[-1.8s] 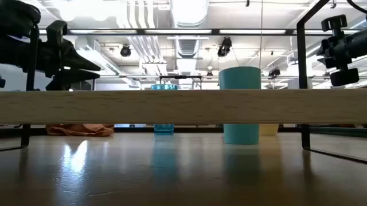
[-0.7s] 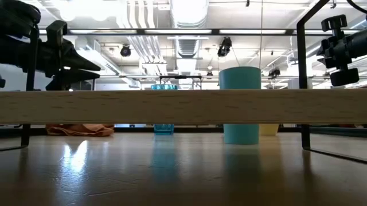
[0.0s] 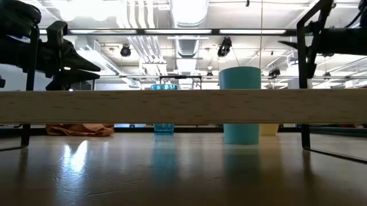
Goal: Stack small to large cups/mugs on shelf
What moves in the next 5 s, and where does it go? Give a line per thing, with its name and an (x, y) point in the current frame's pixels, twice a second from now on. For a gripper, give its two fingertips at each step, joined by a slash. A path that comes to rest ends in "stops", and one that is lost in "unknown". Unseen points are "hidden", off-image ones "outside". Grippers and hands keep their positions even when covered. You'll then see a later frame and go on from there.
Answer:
yellow and white striped mug: (268, 113) (268, 113) (268, 113) (268, 113) (268, 113) (268, 113) (268, 113) (270, 112) (245, 82) (203, 34) (236, 8)
robot's left gripper: (97, 77)/(97, 72) (98, 72)/(99, 67) (100, 52)/(100, 47) (102, 58)/(102, 53) (102, 77)/(103, 72) (102, 87)/(105, 81) (102, 86)/(105, 80) (103, 84)/(105, 79) (101, 83)/(102, 80) (101, 81)/(101, 78) (100, 80)/(99, 77)
robot's right gripper: (267, 40)/(266, 43) outside/(268, 1) (260, 26)/(263, 26) (274, 79)/(276, 79) (269, 89)/(272, 89) (254, 95)/(263, 96) (267, 108)/(275, 107) (272, 109)/(273, 109) (242, 71)/(242, 71) (194, 28)/(194, 28) (208, 11)/(208, 12)

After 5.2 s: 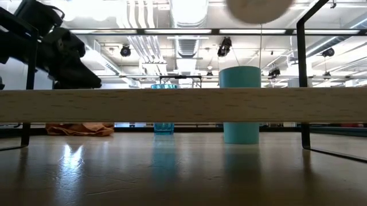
yellow and white striped mug: (260, 1) (266, 26) (288, 34) (258, 35) (274, 35) stops
robot's left gripper: (99, 86)/(99, 84) (105, 76)/(105, 73) (108, 67)/(108, 64) (108, 73)/(108, 70) (108, 73)/(108, 70) (108, 74)/(108, 71) (103, 67)/(102, 64) (113, 7)/(113, 7) outside outside (230, 12)/(230, 12)
robot's right gripper: outside (218, 26)/(217, 27) (221, 47)/(220, 47) (207, 41)/(207, 41) (219, 48)/(217, 50) (232, 42)/(221, 49) outside outside outside outside outside

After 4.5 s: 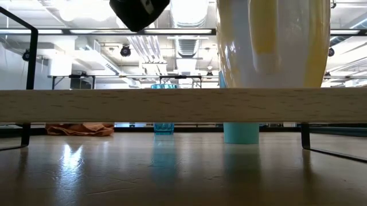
teal plastic cup: (240, 105) (240, 105) (240, 105) (240, 105) (240, 105) (240, 105) (234, 99) (205, 67) (175, 35) (154, 30) (136, 33)
robot's left gripper: outside (230, 12)/(230, 12) outside outside (165, 5)/outside (144, 26)/(145, 17) (135, 45)/(136, 39) (115, 32)/(115, 28) (88, 46)/(88, 46) (102, 39)/(102, 39) (100, 11)/(100, 11)
robot's right gripper: outside outside outside outside (242, 19)/(249, 25) (245, 65)/(252, 68) (231, 84)/(239, 88) (204, 67)/(204, 67) (189, 27)/(189, 27) (164, 20)/(164, 20) (142, 11)/(142, 11)

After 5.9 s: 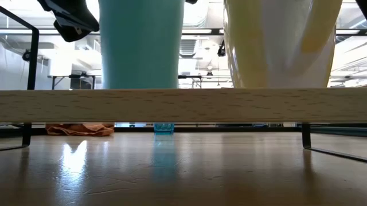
blue faceted translucent tumbler: (164, 109) (164, 109) (164, 109) (164, 109) (164, 109) (164, 109) (164, 109) (164, 109) (161, 107) (134, 56) (96, 16)
robot's left gripper: (99, 24)/(99, 24) (102, 24)/(102, 23) (125, 30)/(125, 30) (125, 48)/(125, 48) (122, 56)/(122, 56) (130, 53)/(130, 53) (148, 72)/(149, 71) (152, 81)/(155, 78) (151, 94)/(154, 91) (145, 79)/(145, 79) (102, 2)/(102, 2)
robot's right gripper: outside/(142, 2) outside (179, 37)/(184, 40) (173, 67)/(178, 69) (170, 79)/(176, 82) (176, 65)/(181, 67) (213, 31)/(219, 32) (215, 34)/(221, 35) (217, 41)/(223, 41) (217, 41)/(222, 42) (212, 34)/(217, 35)

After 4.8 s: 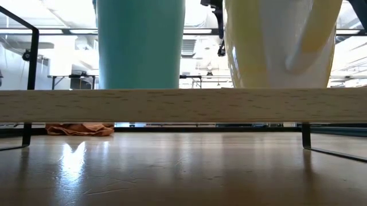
blue faceted translucent tumbler: (116, 21) (63, 17) (27, 23) (24, 33) (28, 36) (29, 39) stops
robot's left gripper: (121, 32)/(121, 32) outside outside outside (62, 2)/(62, 2) (62, 7)/(60, 4) outside outside outside outside outside
robot's right gripper: (215, 39)/(220, 40) (210, 25)/(213, 26) (209, 12)/(213, 14) (210, 7)/(214, 10) (210, 9)/(215, 11) (212, 16)/(217, 18) (212, 15)/(218, 18) outside outside outside outside

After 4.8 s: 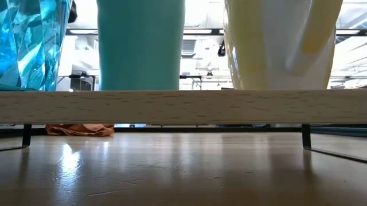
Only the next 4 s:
robot's left gripper: outside (83, 12)/(81, 7) (92, 45)/(91, 41) (96, 68)/(96, 64) (98, 75)/(97, 72) stops
robot's right gripper: outside outside (271, 19)/(266, 27) (264, 63)/(264, 67) (264, 72)/(265, 76) stops

